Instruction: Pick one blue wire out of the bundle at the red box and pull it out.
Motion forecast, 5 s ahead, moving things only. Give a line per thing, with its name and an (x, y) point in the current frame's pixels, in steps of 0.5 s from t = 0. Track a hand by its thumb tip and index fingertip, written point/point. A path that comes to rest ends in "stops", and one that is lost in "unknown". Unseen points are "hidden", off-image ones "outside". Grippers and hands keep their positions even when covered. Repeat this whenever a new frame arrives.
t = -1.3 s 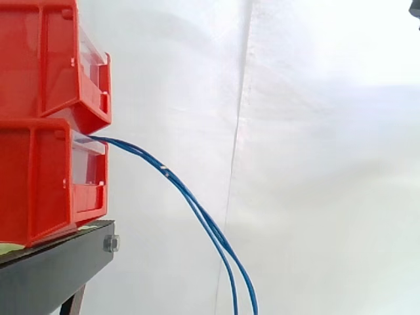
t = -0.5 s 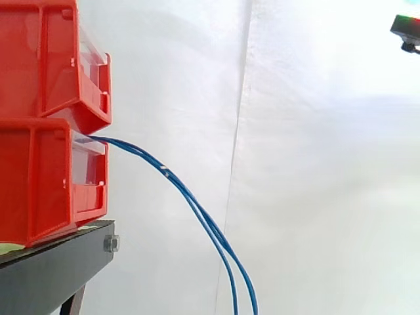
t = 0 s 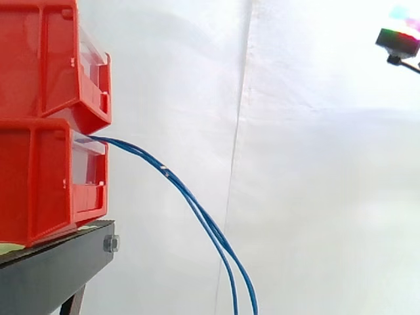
long blue wire: (192, 199) (192, 199) (192, 199) (192, 199) (192, 199) (192, 199) (192, 199) (192, 199) (192, 199) (207, 194) (226, 187)
long blue wire: (194, 198) (194, 198) (194, 198) (194, 198) (194, 198) (194, 198) (194, 198) (194, 198) (194, 198) (209, 192) (228, 185)
short blue wire: (188, 200) (188, 200) (188, 200) (188, 200) (188, 200) (188, 200) (188, 200) (188, 200) (188, 200) (201, 194) (216, 187)
five-fingered robot hand: (419, 0)/(394, 18) (404, 22)/(359, 57) (389, 45)/(323, 97) (374, 67)/(287, 136) (313, 87)/(238, 152) (251, 108)/(189, 167) (239, 128)/(170, 190) (234, 143)/(164, 201) (220, 147)/(156, 200) (210, 136)/(151, 184) (201, 122)/(147, 165)

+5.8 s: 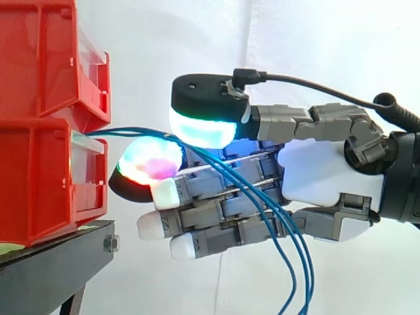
long blue wire: (229, 177) (225, 181) (222, 186) (230, 177) (239, 169) (248, 158) (257, 146) (259, 148) (258, 148) (256, 153) (256, 146)
long blue wire: (234, 173) (229, 179) (224, 185) (232, 175) (241, 165) (253, 155) (271, 146) (262, 148) (263, 149) (259, 150) (267, 150)
short blue wire: (225, 175) (222, 179) (219, 184) (226, 174) (233, 165) (240, 154) (248, 142) stops
five-fingered robot hand: (193, 135)/(144, 152) (192, 139)/(148, 155) (190, 144)/(151, 159) (204, 142)/(169, 156) (217, 140)/(188, 154) (228, 134)/(204, 150) (227, 119)/(211, 140) (228, 121)/(212, 139) (229, 123)/(212, 141) (234, 130)/(211, 143) (226, 114)/(211, 142)

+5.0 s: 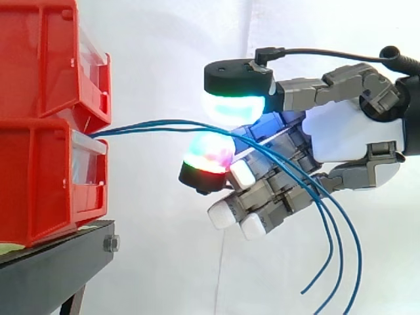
long blue wire: (256, 146) (255, 150) (255, 150) (257, 148) (258, 152) (259, 146) (240, 156) (195, 178) (197, 196) (194, 197) (192, 197)
long blue wire: (267, 150) (262, 149) (263, 149) (265, 148) (262, 146) (265, 142) (267, 143) (268, 141) (268, 138) stops
short blue wire: (247, 141) (247, 141) (247, 141) (246, 138) (245, 135) (246, 131) (245, 131) (245, 129) stops
five-fingered robot hand: (226, 114)/(211, 142) (229, 122)/(210, 142) (230, 114)/(209, 141) (229, 104)/(208, 138) (229, 117)/(206, 136) (230, 97)/(205, 134) (232, 118)/(205, 133) (236, 86)/(205, 131) (226, 81)/(206, 130) (224, 87)/(207, 129) (224, 104)/(207, 129)

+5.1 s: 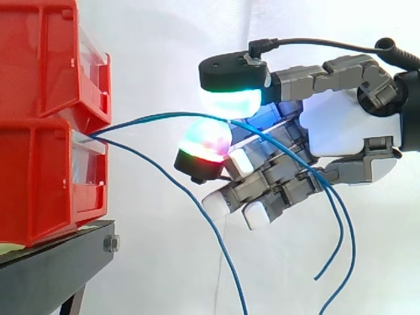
long blue wire: (267, 138) (267, 137) (267, 136) (266, 135) (266, 137) (266, 136) (267, 134) (267, 133) (271, 126) (271, 119) (271, 114)
short blue wire: (247, 127) (246, 126) (245, 125) (245, 124) (245, 126) (247, 123) (250, 120) (251, 119) (253, 114) (250, 103) (248, 98)
five-fingered robot hand: (224, 108)/(207, 129) (225, 99)/(207, 128) (226, 89)/(206, 127) (226, 80)/(205, 126) (226, 104)/(205, 126) (226, 107)/(206, 125) (226, 106)/(208, 123) (234, 108)/(208, 123) (229, 99)/(214, 118) (224, 89)/(216, 111) (222, 71)/(212, 107)

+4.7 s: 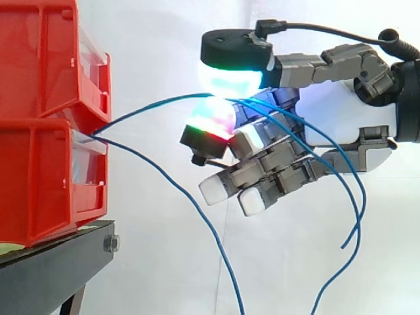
long blue wire: (269, 117) (272, 112) (272, 112) (271, 115) (271, 114) (267, 120) (266, 120) (269, 112) (263, 103) (281, 85) (282, 82)
short blue wire: (247, 99) (248, 98) (248, 97) (249, 100) (250, 98) (246, 102) (249, 101) (249, 93) (238, 86) (244, 60) (236, 62)
five-fingered robot hand: (224, 87)/(214, 108) (221, 60)/(210, 106) (221, 84)/(213, 105) (233, 100)/(207, 109) (223, 77)/(207, 108) (221, 86)/(207, 109) (231, 100)/(206, 109) (223, 77)/(208, 105) (219, 70)/(205, 94) (219, 47)/(203, 80) (217, 45)/(204, 76)

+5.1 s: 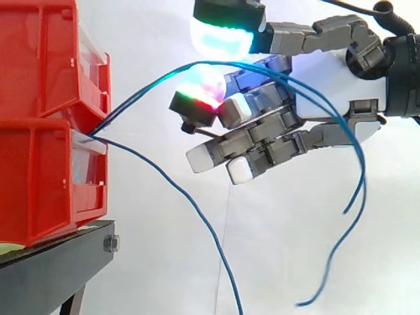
long blue wire: (282, 82) (278, 105) (261, 129) (266, 124) (266, 124) (267, 124) (265, 126) (266, 120) (264, 108) (264, 109) (264, 113)
short blue wire: (233, 64) (233, 75) (246, 115) (255, 106) (255, 107) (254, 107) (252, 110) (251, 104) (248, 92) (246, 94) (245, 96)
five-fingered robot hand: (216, 46)/(204, 75) (218, 63)/(206, 81) (238, 111)/(208, 116) (226, 83)/(212, 113) (229, 86)/(211, 114) (226, 86)/(211, 113) (224, 93)/(212, 113) (233, 96)/(208, 111) (223, 75)/(210, 103) (228, 91)/(208, 103) (234, 106)/(207, 104)

